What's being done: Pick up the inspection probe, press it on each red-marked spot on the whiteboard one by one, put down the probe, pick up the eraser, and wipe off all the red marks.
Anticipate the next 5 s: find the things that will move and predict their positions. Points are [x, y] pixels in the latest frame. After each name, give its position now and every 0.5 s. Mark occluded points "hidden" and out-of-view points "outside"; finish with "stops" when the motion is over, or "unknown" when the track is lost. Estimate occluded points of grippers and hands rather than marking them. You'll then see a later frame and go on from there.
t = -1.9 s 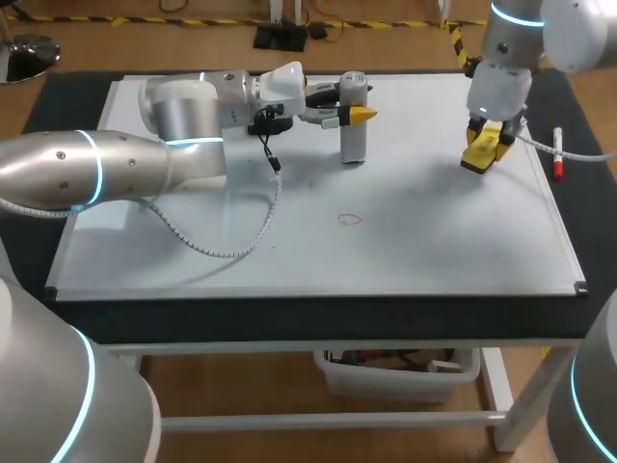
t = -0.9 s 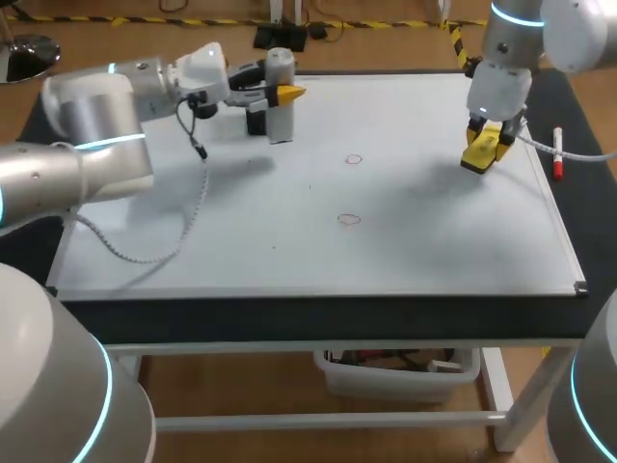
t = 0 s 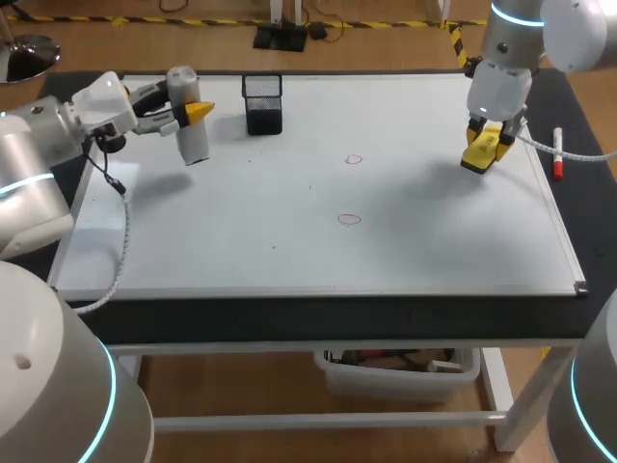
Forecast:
yellow whiteboard eraser: [485, 148] [442, 139] [394, 135] [360, 143] [350, 154] [355, 158] [366, 157] [371, 156] [358, 154] [345, 153] [342, 155]
robot's right gripper: [487, 149] [457, 141] [393, 134] [355, 144] [348, 155] [355, 159] [367, 158] [383, 157] [368, 135] [341, 150] [342, 154]

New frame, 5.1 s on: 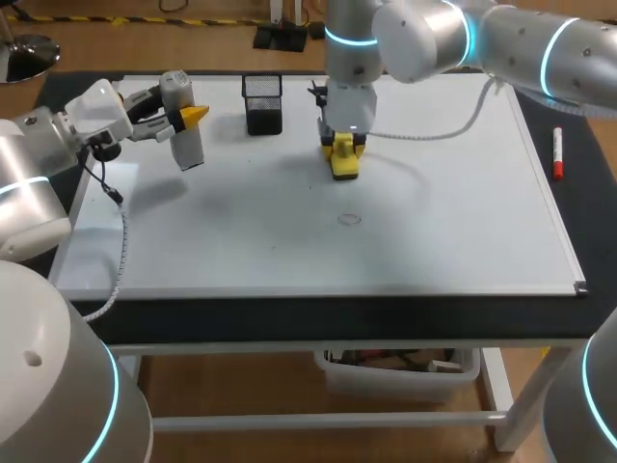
grey inspection probe: [182, 121] [182, 121] [182, 121] [182, 121] [182, 121] [182, 121] [188, 123] [221, 137] [268, 151] [314, 165] [351, 177]
yellow whiteboard eraser: [343, 155] [355, 154] [377, 152] [420, 143] [456, 140] [484, 139] stops
robot's left gripper: [190, 95] [190, 95] [190, 95] [190, 95] [190, 95] [190, 95] [191, 95] [236, 114] [289, 141] [342, 157] [368, 156]
robot's right gripper: [343, 155] [356, 156] [377, 154] [419, 146] [467, 138] [488, 140] stops

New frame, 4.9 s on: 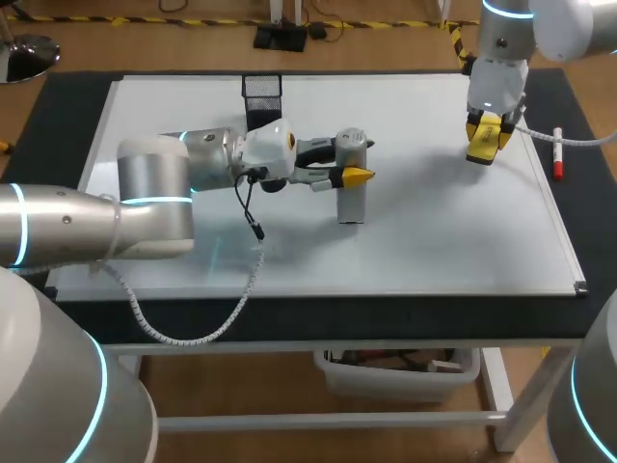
grey inspection probe: [351, 176] [351, 178] [351, 179] [345, 172] [319, 159] [275, 150] [231, 141] [200, 137] [189, 140] stops
yellow whiteboard eraser: [485, 140] [485, 140] [485, 140] [485, 140] [485, 140] [485, 140] [485, 140] [478, 141] [460, 145] [405, 167] [365, 187]
robot's left gripper: [366, 156] [366, 158] [366, 160] [364, 158] [329, 130] [271, 106] [229, 106] [198, 113] stops
robot's right gripper: [488, 140] [488, 140] [488, 140] [488, 140] [488, 140] [488, 140] [488, 140] [488, 140] [459, 146] [399, 169] [364, 186]

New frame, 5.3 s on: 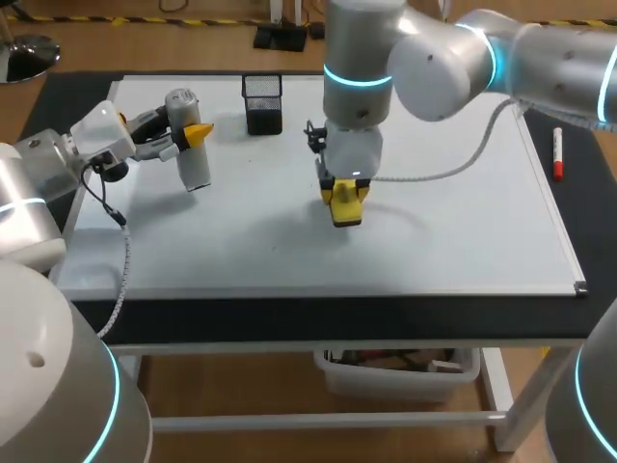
yellow whiteboard eraser: [345, 199] [336, 213] [338, 218] [349, 218] [370, 217] [387, 209] [402, 184] [407, 173] [404, 152] [395, 128] [385, 117]
robot's right gripper: [346, 198] [333, 213] [338, 219] [347, 219] [370, 218] [385, 214] [405, 181] [409, 178] [405, 154] [395, 127] [386, 114]

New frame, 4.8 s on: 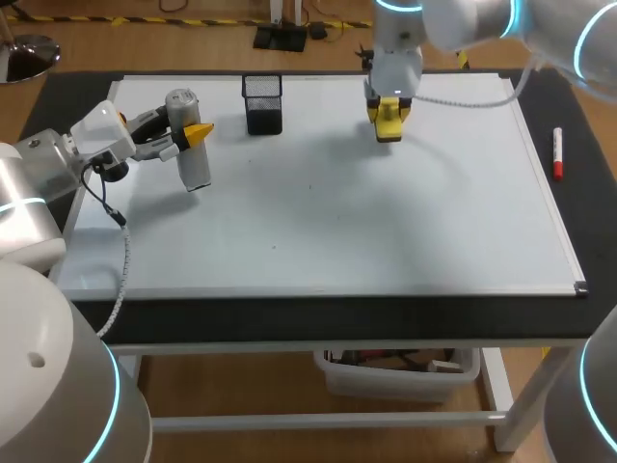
grey inspection probe: [189, 140] [189, 140] [189, 140] [189, 140] [189, 140] [189, 140] [192, 117] [211, 83] [238, 51] [250, 49] [257, 55]
robot's left gripper: [196, 114] [196, 114] [196, 114] [196, 114] [196, 114] [196, 114] [198, 100] [219, 47] [250, 21] [258, 12] [266, 20]
robot's right gripper: [389, 118] [381, 116] [379, 122] [387, 114] [422, 87] [449, 62] [454, 62] stops

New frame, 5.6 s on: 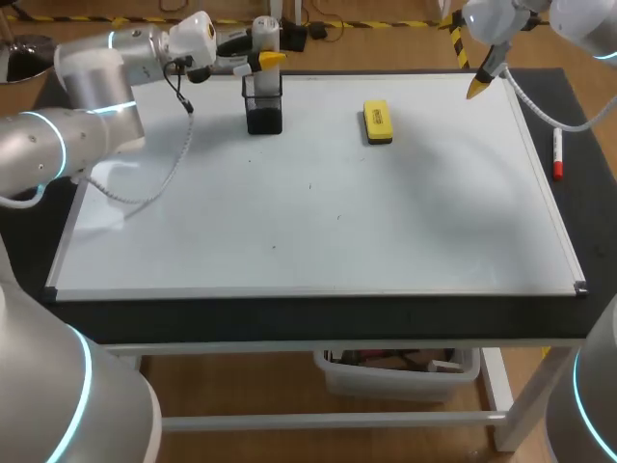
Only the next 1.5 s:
grey inspection probe: [266, 63] [265, 74] [264, 79] [264, 80]
robot's left gripper: [277, 42] [275, 55] [275, 60] [271, 62]

